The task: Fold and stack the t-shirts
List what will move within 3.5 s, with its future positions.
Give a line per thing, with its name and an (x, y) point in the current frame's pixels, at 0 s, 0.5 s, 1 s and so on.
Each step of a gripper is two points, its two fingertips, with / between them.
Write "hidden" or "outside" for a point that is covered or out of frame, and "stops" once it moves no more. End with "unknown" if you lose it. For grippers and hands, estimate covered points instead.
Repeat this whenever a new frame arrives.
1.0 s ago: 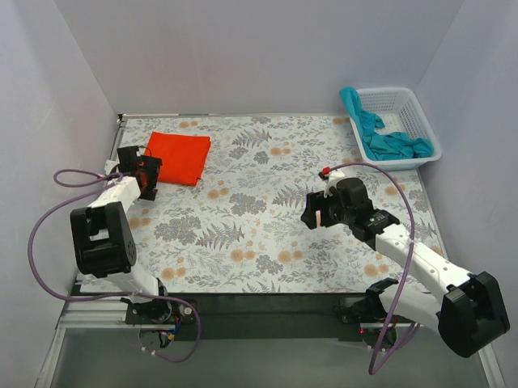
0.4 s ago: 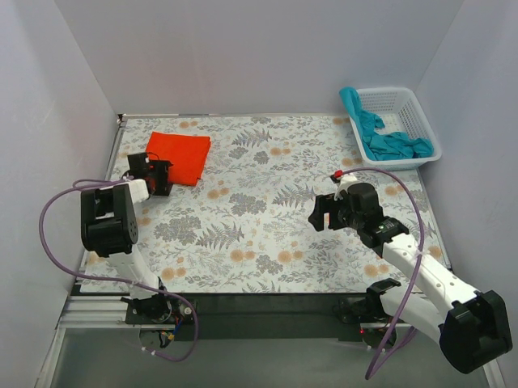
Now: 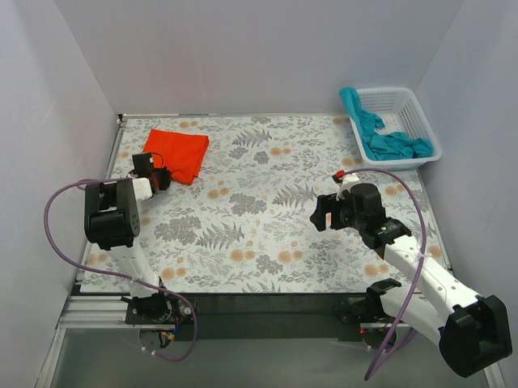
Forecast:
folded orange t-shirt: (174, 155) (146, 143) (138, 132) stops
robot's left gripper: (169, 176)/(169, 174) (143, 165)/(142, 163) (140, 148)/(140, 146) (141, 151)/(140, 145) (149, 176)/(145, 151) (168, 172)/(187, 151) (130, 199)/(156, 178) (135, 212)/(160, 191)
robot's right gripper: (311, 217)/(331, 212) (312, 222)/(332, 216) (313, 222)/(333, 217) (313, 223)/(333, 217) (314, 215)/(335, 210) (351, 191)/(381, 193) (390, 201)/(423, 206) (381, 206)/(415, 208)

